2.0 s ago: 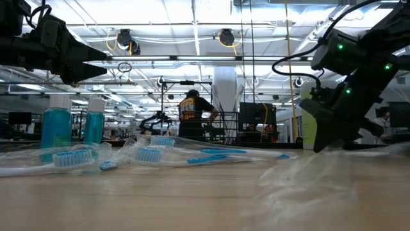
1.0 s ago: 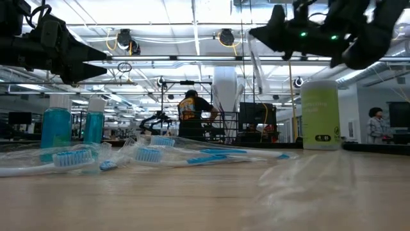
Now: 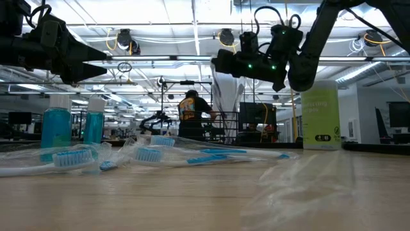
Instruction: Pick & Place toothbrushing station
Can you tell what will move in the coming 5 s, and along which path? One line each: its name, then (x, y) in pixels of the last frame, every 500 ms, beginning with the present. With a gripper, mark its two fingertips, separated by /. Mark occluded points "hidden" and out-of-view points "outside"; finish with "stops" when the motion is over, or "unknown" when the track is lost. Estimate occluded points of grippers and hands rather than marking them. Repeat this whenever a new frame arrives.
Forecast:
plastic-wrapped toothbrush: (220, 99) (218, 105) (217, 107) (217, 107) (217, 107) (217, 108) (217, 110) (217, 109) (218, 107) (222, 102) (228, 100)
robot's right gripper: (212, 61)/(212, 61) (206, 70)/(209, 70) (203, 57)/(211, 56) (199, 53)/(204, 53) (197, 69)/(202, 71) (196, 74)/(201, 76) (199, 81)/(203, 82) (201, 81)/(201, 81) (201, 73)/(201, 73) (213, 67)/(213, 67) (227, 63)/(227, 63)

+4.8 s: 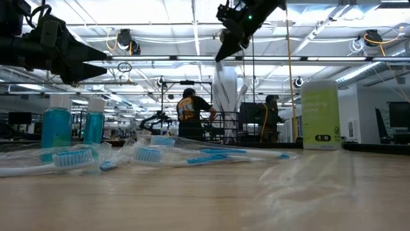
plastic-wrapped toothbrush: (225, 97) (233, 104) (236, 108) (235, 110) (234, 112) (234, 112) (234, 112) (234, 112) (235, 109) (235, 106) (235, 102)
robot's right gripper: (218, 61)/(218, 61) (237, 68)/(237, 68) (239, 77)/(239, 77) (240, 70)/(243, 70) (251, 39)/(255, 44) (258, 64)/(262, 68) (247, 89)/(255, 93) (242, 91)/(249, 95) (245, 88)/(245, 88) (246, 70)/(246, 70) (237, 59)/(237, 59)

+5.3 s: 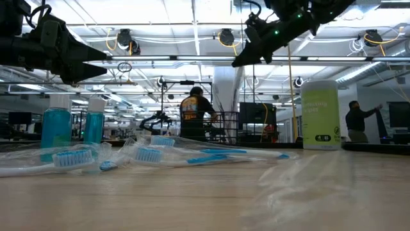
robot's left gripper: (108, 70)/(107, 57) (108, 70)/(107, 57) (108, 70)/(107, 57) (108, 70)/(107, 57) (108, 70)/(107, 57) (108, 70)/(107, 57) (108, 70)/(107, 57) (107, 75)/(107, 57) (107, 91)/(101, 66) (120, 84)/(113, 56) (106, 96)/(108, 81)
robot's right gripper: (233, 64)/(233, 64) (235, 70)/(235, 70) (232, 81)/(233, 81) (237, 65)/(242, 67) (263, 46)/(266, 55) (314, 36)/(297, 51) (325, 49)/(312, 59) (309, 56)/(306, 62) stops

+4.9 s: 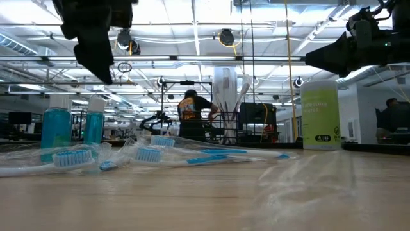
robot's left gripper: (113, 86)/(113, 67) (95, 121)/(112, 111) (101, 121)/(118, 108) (91, 123)/(109, 110) (81, 123)/(98, 113) (87, 122)/(90, 115) (107, 118)/(102, 110) (103, 118)/(98, 111) (95, 120)/(90, 114) (92, 120)/(87, 114) (92, 118)/(90, 115)

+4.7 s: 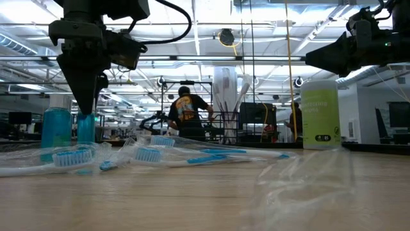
blue mouthwash bottle: (86, 133) (87, 133) (87, 133) (72, 132) (73, 132) (72, 132) (73, 132) (73, 132) (73, 132) (89, 121) (146, 77)
robot's left gripper: (91, 120)/(88, 115) (92, 118)/(90, 115) (93, 117)/(91, 114) (92, 118)/(87, 110) (86, 117)/(80, 110) (83, 113)/(78, 106) (80, 110)/(75, 103) (80, 110)/(76, 103) (81, 109)/(79, 105) (90, 106)/(88, 102) (154, 52)/(155, 49)

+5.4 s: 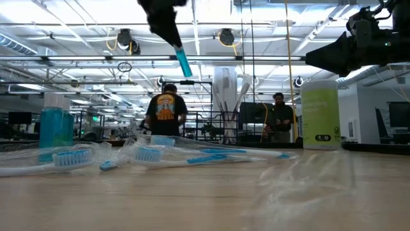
blue mouthwash bottle: (183, 60) (198, 90) (203, 108) (204, 123) (204, 123) (201, 128) stops
robot's left gripper: (181, 50)/(182, 49) (199, 81)/(200, 81) (205, 93)/(206, 92) (205, 112)/(206, 111) (204, 112)/(207, 111) (207, 112)/(209, 110) (202, 76)/(205, 72) (156, 23)/(155, 10) (72, 71)/(74, 65) (53, 77)/(69, 75) (42, 88)/(67, 89)

